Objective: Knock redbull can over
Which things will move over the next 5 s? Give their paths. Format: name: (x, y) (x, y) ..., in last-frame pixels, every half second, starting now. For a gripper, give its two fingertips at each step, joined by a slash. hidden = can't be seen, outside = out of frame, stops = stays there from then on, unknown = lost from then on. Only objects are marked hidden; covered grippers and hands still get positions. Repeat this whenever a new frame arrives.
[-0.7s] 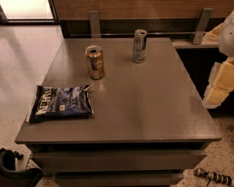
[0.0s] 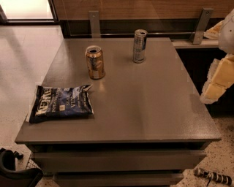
white robot gripper with yellow fingers: (205, 99)/(206, 34) (191, 87)/(201, 32) (177, 75)/(196, 30) (164, 66)/(190, 29) (156, 65)/(184, 33) (149, 64)/(178, 36) (143, 61)/(171, 36) (137, 57)/(163, 37) (133, 56)/(155, 38) (131, 54)/(147, 40) (133, 49)/(142, 42)

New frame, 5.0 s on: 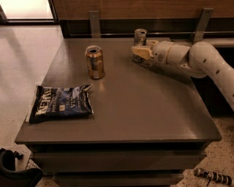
slim silver and blue Red Bull can: (140, 46) (138, 46) (138, 46) (138, 43) (140, 38) (144, 41) (146, 46) (146, 52) (143, 58) (139, 61) (140, 61)
white robot gripper with yellow fingers: (133, 49)/(142, 42) (132, 50)/(141, 43) (131, 49)/(140, 42) (132, 47)/(140, 40) (135, 42)/(141, 35) (138, 46)/(144, 38) (141, 52)/(146, 43) (141, 58)/(145, 49) (138, 64)/(142, 54) (136, 67)/(139, 58) (136, 67)/(140, 58)

